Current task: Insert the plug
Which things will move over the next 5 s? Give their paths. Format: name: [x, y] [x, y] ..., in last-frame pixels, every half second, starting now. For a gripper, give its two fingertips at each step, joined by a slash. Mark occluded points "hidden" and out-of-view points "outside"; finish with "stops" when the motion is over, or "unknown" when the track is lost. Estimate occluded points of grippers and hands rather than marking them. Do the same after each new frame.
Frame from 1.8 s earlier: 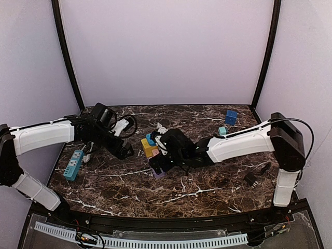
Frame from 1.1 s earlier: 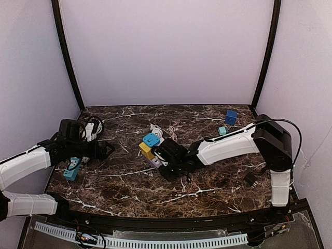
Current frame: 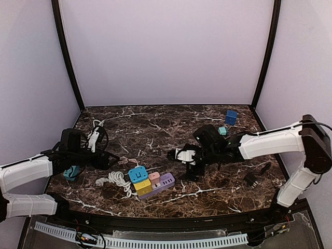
light blue charger plug with black cable: hidden [233, 148] [233, 148] [233, 148] [233, 148] [233, 148] [234, 148] [235, 148] [237, 147] [238, 147] [203, 109]
purple power strip: [156, 187] [156, 187] [153, 179] [149, 171] [147, 166] stops
yellow cube socket: [142, 186] [142, 186] [141, 179] [140, 173] [140, 169] stops
bright blue square adapter: [138, 174] [138, 174] [136, 169] [134, 164] [133, 161] stops
small pink charger: [154, 177] [154, 177] [150, 169] [146, 161] [144, 156] stops
thin pink cable: [128, 161] [128, 161] [121, 162] [114, 162] [110, 163] stops
robot's left gripper: [108, 154]/[119, 159] [115, 156]/[124, 162] [114, 155]/[123, 160] [111, 151]/[121, 155] [103, 156]/[114, 159] [99, 153]/[111, 155] [99, 153]/[111, 156] [99, 153]/[110, 155] [99, 153]/[110, 155] [99, 152]/[110, 154] [105, 110]/[115, 118]
robot's right gripper: [178, 179]/[179, 157] [164, 195]/[166, 190] [158, 160]/[161, 156] [206, 118]/[224, 115] [232, 137]/[247, 141] [229, 144]/[241, 154] [232, 147]/[242, 155] [232, 146]/[242, 153] [232, 145]/[244, 152] [235, 145]/[241, 148] [190, 99]/[197, 97]

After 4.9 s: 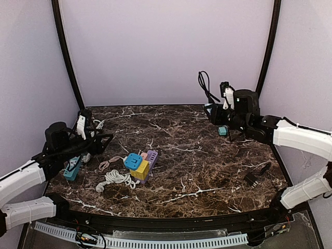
light blue charger plug with black cable: [209, 108] [185, 112] [161, 115] [146, 118] [147, 121] [146, 126] [143, 132] [143, 134] [147, 133] [153, 114] [152, 111]
robot's left gripper: [102, 131]/[112, 136] [129, 88]/[136, 101] [141, 101]/[146, 110] [141, 106]/[146, 111] [143, 113]/[146, 116] [141, 122]/[142, 127] [141, 125]/[142, 131] [141, 130]/[141, 135] [138, 118]/[143, 139] [149, 111]/[151, 125] [154, 114]/[155, 125]
robot's right gripper: [206, 109]/[214, 110] [153, 112]/[161, 104] [140, 110]/[149, 101] [138, 114]/[146, 105] [137, 129]/[154, 104] [153, 140]/[158, 119] [143, 135]/[144, 123] [143, 134]/[143, 129] [149, 132]/[150, 128] [157, 113]/[159, 108] [155, 111]/[157, 106]

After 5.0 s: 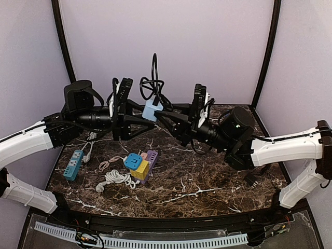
light blue charger plug with black cable: [152, 110] [151, 113] [150, 126] [150, 147] [147, 154] [143, 154] [144, 153] [146, 150] [149, 145] [152, 140] [157, 132]
robot's left gripper: [154, 114]/[155, 125] [153, 115]/[153, 121] [146, 123]/[147, 130] [143, 144]/[142, 151] [144, 152]/[144, 159] [139, 156]/[139, 162] [139, 154]/[140, 159] [141, 151]/[142, 157] [143, 148]/[144, 153] [147, 142]/[148, 147] [153, 134]/[154, 139]
robot's right gripper: [155, 111]/[158, 106] [154, 111]/[156, 106] [171, 126]/[181, 100] [171, 99]/[188, 79] [156, 152]/[159, 130] [151, 163]/[153, 145] [142, 157]/[143, 145] [146, 156]/[147, 144] [170, 144]/[175, 126] [189, 161]/[192, 142] [166, 145]/[169, 127]

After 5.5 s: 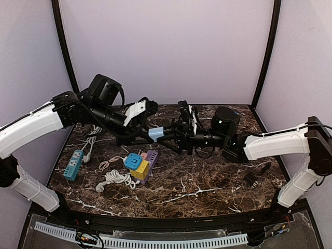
light blue charger plug with black cable: [156, 134] [156, 138] [163, 146] [171, 152] [169, 150] [167, 148] [166, 149] [165, 151] [165, 153] [166, 154] [165, 159]
robot's left gripper: [153, 135]/[153, 141] [152, 140]/[152, 146] [150, 143]/[150, 155] [141, 152]/[141, 165] [158, 148]/[158, 162] [163, 148]/[163, 159] [163, 149]/[164, 155] [164, 148]/[165, 157] [165, 153]/[165, 158] [166, 153]/[166, 159] [162, 157]/[163, 163]
robot's right gripper: [157, 139]/[158, 131] [155, 144]/[156, 136] [156, 143]/[157, 139] [171, 159]/[172, 154] [167, 156]/[168, 151] [166, 154]/[167, 148] [166, 155]/[167, 149] [166, 155]/[167, 150] [166, 159]/[166, 153] [167, 160]/[167, 153] [186, 168]/[191, 144]

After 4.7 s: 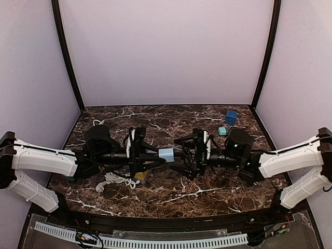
light blue charger plug with black cable: [166, 155] [164, 161] [164, 162] [164, 162] [168, 163] [172, 165] [169, 172] [166, 177] [164, 177] [161, 177] [158, 176]
robot's left gripper: [164, 153]/[165, 159] [161, 160]/[162, 166] [162, 162]/[162, 168] [162, 161]/[162, 167] [158, 157]/[159, 172] [146, 150]/[147, 168] [120, 146]/[121, 160] [126, 149]/[120, 169] [139, 154]/[129, 174] [140, 154]/[133, 171] [139, 157]/[135, 172]
robot's right gripper: [169, 167]/[173, 143] [194, 148]/[202, 127] [168, 166]/[171, 149] [164, 168]/[165, 160] [165, 171]/[166, 163] [175, 171]/[177, 164] [175, 179]/[178, 172] [165, 182]/[167, 176] [164, 183]/[166, 177] [160, 182]/[162, 175] [158, 181]/[161, 175]

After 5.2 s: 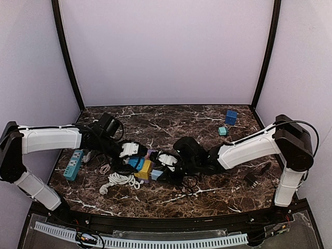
robot's left gripper: [140, 157]/[137, 172] [141, 157]/[138, 172] [142, 157]/[139, 172] [142, 157]/[139, 172] [142, 157]/[140, 172] [142, 157]/[140, 172] [142, 157]/[140, 172] [142, 157]/[140, 172] [143, 157]/[140, 172] [145, 157]/[142, 172] [146, 158]/[146, 173]

